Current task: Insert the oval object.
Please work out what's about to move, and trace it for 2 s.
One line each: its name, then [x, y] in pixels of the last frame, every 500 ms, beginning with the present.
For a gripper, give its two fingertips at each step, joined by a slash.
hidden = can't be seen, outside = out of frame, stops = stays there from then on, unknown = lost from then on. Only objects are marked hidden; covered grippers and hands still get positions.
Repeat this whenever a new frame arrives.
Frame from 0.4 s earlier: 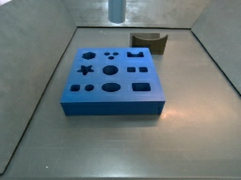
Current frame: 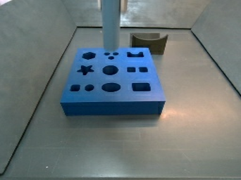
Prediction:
light blue oval peg: [111, 22] [109, 45] [106, 52] [105, 68] [113, 68]
robot gripper: [100, 11]/[124, 13] [102, 38]/[119, 45] [102, 45]/[115, 55] [103, 60]/[111, 72] [113, 60]/[115, 74]

